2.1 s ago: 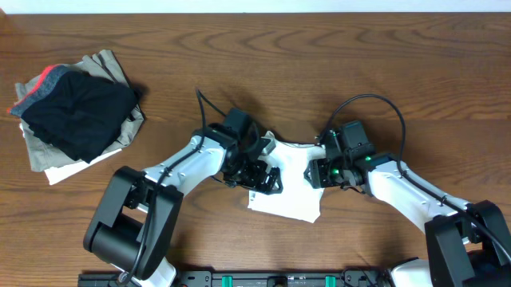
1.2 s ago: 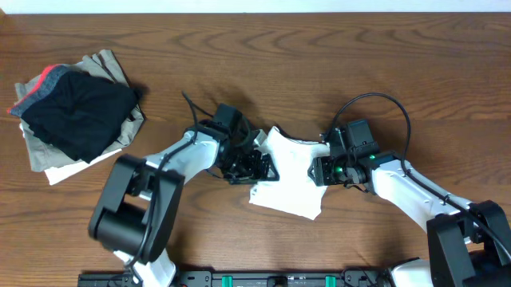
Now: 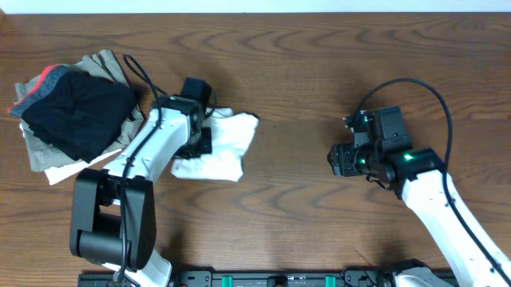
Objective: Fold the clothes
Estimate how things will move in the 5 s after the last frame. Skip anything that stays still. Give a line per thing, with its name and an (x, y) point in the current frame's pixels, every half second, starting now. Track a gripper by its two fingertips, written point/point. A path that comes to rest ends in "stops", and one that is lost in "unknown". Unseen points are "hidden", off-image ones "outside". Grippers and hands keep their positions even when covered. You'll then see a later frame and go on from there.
folded white garment: (214, 145) (164, 113) (113, 82) (83, 80) (70, 93) (66, 93) stops
robot's left gripper: (189, 152)/(190, 152) (156, 107)/(158, 107) (89, 92)/(90, 91) (63, 102)/(64, 101) (41, 126)/(62, 104) (43, 121)/(58, 95) (99, 85)/(130, 64) (162, 93)/(204, 89) (142, 111)/(191, 117) (156, 175)/(198, 181) (159, 180)/(201, 185)
robot's right gripper: (329, 157)/(353, 155) (334, 164)/(359, 162) (334, 164)/(359, 162) (334, 164)/(359, 162) (334, 166)/(360, 164) (334, 166)/(360, 164) (326, 142)/(363, 140) (339, 131)/(378, 131) (371, 150)/(416, 155) (375, 171)/(418, 180) (375, 172)/(417, 182)

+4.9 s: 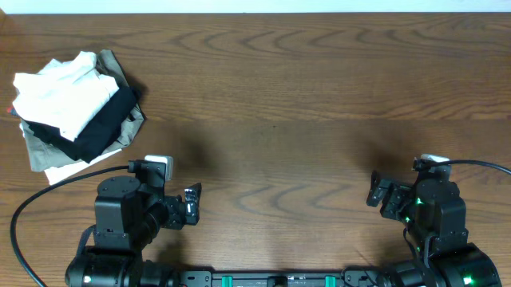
robot's left gripper: (159, 180)/(201, 185) (159, 180)/(201, 185) (159, 180)/(201, 185) (159, 180)/(201, 185) (159, 180)/(201, 185) (159, 180)/(201, 185) (159, 180)/(201, 185) (152, 181)/(195, 187) (146, 182)/(188, 184) (136, 162)/(179, 161) (133, 163)/(176, 160)
robot's right gripper: (375, 172)/(417, 182) (375, 174)/(418, 184) (386, 189)/(426, 201) (380, 195)/(417, 209) (376, 159)/(420, 159) (368, 162)/(413, 157) stops

